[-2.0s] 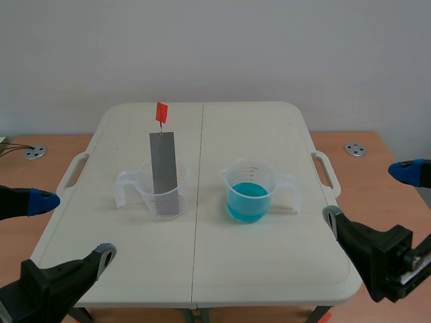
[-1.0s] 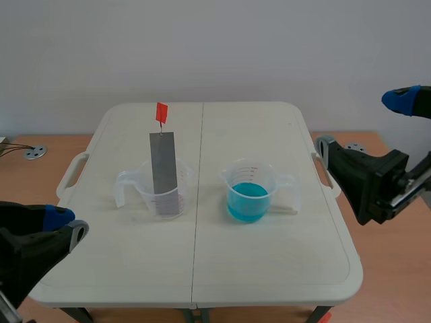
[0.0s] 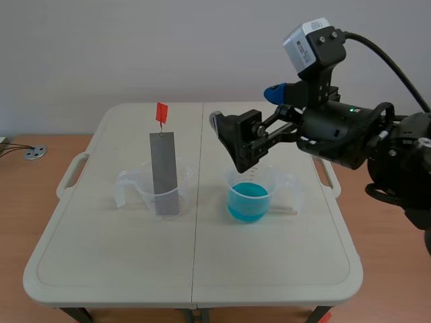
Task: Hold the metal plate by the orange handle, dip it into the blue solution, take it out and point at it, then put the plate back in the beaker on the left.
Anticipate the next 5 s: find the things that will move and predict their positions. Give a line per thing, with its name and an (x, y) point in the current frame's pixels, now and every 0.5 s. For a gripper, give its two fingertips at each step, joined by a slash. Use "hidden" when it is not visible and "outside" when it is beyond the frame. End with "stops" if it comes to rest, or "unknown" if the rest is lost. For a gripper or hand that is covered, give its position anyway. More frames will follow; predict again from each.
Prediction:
metal plate with orange handle: (164, 167) (164, 167) (164, 167) (164, 167) (164, 167) (163, 167) (159, 166) (155, 162) (151, 156) (153, 141) (160, 121)
robot's right gripper: (219, 118)/(268, 97) (166, 103)/(213, 90) (141, 113)/(187, 99) (135, 115)/(180, 104) (124, 122)/(168, 107) (138, 118)/(157, 111) (147, 114)/(148, 114) (141, 113)/(142, 113) (130, 112)/(131, 111) (141, 100)/(142, 99) (150, 68)/(151, 68)

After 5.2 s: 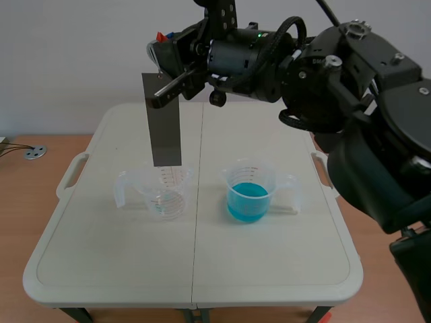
metal plate with orange handle: (162, 112) (209, 95) (247, 95) (273, 98) (271, 98) (271, 95) (272, 95) (272, 95) (272, 95) (267, 108) (260, 131)
robot's left gripper: outside outside (64, 236)/(64, 236) (161, 187)/(161, 187) (195, 167)/(195, 167) (213, 157)/(213, 157) (220, 154)/(220, 154) (205, 162)/(205, 162) (102, 175)/(102, 175) (17, 290)/(17, 290) outside
robot's right gripper: (155, 49)/(156, 48) (207, 13)/(208, 12) (268, 16)/(270, 15) (285, 33)/(286, 32) (283, 28)/(284, 27) (283, 24)/(284, 24) (283, 26)/(284, 25) (283, 26)/(284, 25) (283, 26)/(284, 25) (284, 41)/(284, 40) (270, 70)/(271, 70)

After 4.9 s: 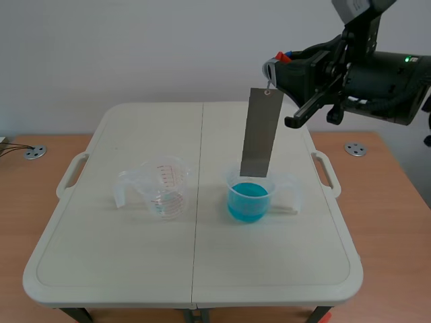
metal plate with orange handle: (261, 126) (255, 153) (255, 163) (255, 172) (255, 172) (254, 172) (253, 172) (254, 165) (256, 148) (259, 131) (259, 112)
robot's left gripper: outside outside outside outside outside outside outside outside outside outside (38, 223)/(38, 223)
robot's right gripper: (271, 67)/(272, 66) (263, 102)/(263, 102) (257, 129)/(258, 129) (258, 129)/(259, 129) (258, 129)/(259, 129) (256, 130)/(257, 130) (255, 130)/(256, 129) (254, 130)/(255, 130) (259, 107)/(259, 106) (261, 83)/(262, 83) (265, 37)/(266, 36)

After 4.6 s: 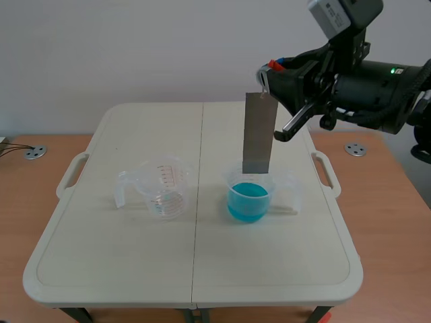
metal plate with orange handle: (259, 127) (259, 108) (259, 93) (257, 92) (257, 91) (257, 91) (257, 92) (257, 92) (258, 86) (243, 75) (198, 72)
robot's left gripper: outside (49, 200)/(49, 200) (151, 144)/(151, 144) (201, 146)/(201, 146) (209, 145)/(209, 145) (209, 145)/(209, 145) (209, 145)/(209, 145) (128, 140)/(128, 140) outside outside outside
robot's right gripper: (264, 72)/(265, 71) (267, 31)/(268, 30) (265, 23)/(266, 22) (265, 21)/(266, 20) (265, 22)/(266, 21) (265, 23)/(266, 22) (265, 23)/(266, 22) (265, 23)/(266, 22) (265, 23)/(266, 22) outside outside

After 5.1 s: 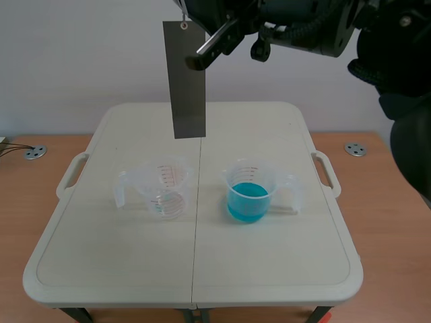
metal plate with orange handle: (187, 72) (142, 73) (144, 101) (147, 128) (153, 148) (159, 164) (166, 169) (172, 168) stops
robot's left gripper: outside outside outside outside outside outside outside outside outside outside/(24, 167) (84, 87)/(148, 134)
robot's right gripper: outside outside (125, 40)/(126, 39) (132, 67)/(132, 66) (143, 96)/(144, 96) (151, 117)/(152, 116) (151, 126)/(166, 119) (144, 128)/(192, 109) (176, 87)/(227, 64) (219, 130)/(272, 96) (253, 190)/(305, 140)

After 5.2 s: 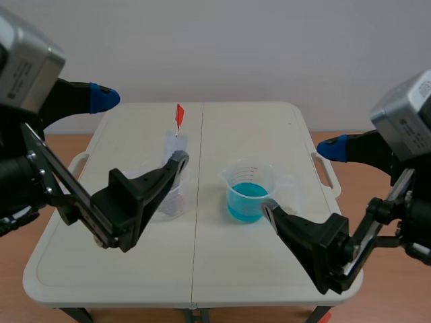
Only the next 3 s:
robot's left gripper: (113, 101)/(176, 149) (119, 140)/(175, 186) stops

